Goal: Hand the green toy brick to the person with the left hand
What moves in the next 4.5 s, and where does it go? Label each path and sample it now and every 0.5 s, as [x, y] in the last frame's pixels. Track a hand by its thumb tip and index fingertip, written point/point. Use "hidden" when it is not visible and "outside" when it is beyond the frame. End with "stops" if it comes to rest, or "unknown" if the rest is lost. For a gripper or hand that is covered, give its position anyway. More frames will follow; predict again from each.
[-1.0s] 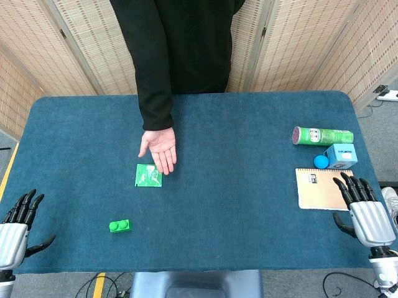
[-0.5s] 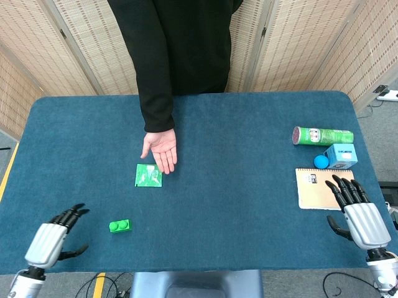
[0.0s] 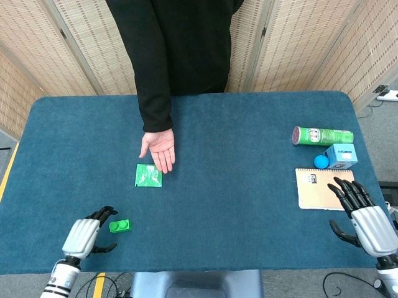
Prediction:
green toy brick: [120, 226] [120, 226] [120, 226] [118, 225] [125, 222] [157, 194] [169, 165] [172, 158] [167, 156] [165, 155]
left robot hand: [116, 245]/[118, 212] [128, 240]/[128, 212] [125, 236]/[123, 219] [121, 232]/[114, 222] [129, 228]/[121, 217] [159, 203]/[153, 188] [170, 173]/[167, 160] [170, 164]/[172, 150] [162, 166]/[176, 124] [110, 199]/[112, 151]
right robot hand: [330, 220]/[328, 184] [336, 225]/[335, 188] [338, 226]/[336, 189] [340, 229]/[339, 192] [341, 228]/[340, 191] [347, 219]/[349, 181] [353, 206]/[359, 169] [350, 204]/[356, 168] [347, 207]/[351, 170] [345, 213]/[348, 176]
person's hand: [141, 157]/[160, 171] [140, 156]/[159, 171] [138, 158]/[157, 171] [134, 160]/[152, 174] [136, 161]/[152, 175] [141, 165]/[159, 178] [148, 164]/[164, 179] [150, 165]/[169, 176] [154, 165]/[169, 173] [152, 164]/[166, 171]

